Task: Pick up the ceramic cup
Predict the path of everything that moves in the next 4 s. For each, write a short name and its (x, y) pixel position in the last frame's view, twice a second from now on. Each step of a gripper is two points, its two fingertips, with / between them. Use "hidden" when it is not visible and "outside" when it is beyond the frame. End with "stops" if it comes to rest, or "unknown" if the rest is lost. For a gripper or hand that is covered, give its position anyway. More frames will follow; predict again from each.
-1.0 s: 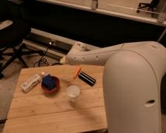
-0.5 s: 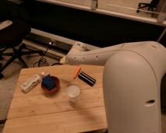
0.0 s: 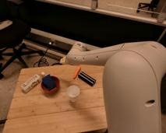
white ceramic cup: (73, 93) (73, 93) (73, 93) (73, 93) (73, 93) (73, 93) (73, 93) (74, 93) (75, 90)
robot's right gripper: (61, 61)/(77, 63) (61, 61)/(77, 63) (61, 61)/(77, 63) (64, 61)/(81, 63) (68, 65)/(85, 68) (70, 74)/(88, 78) (71, 86)/(89, 89) (74, 88)/(91, 92) (75, 91)/(85, 92)

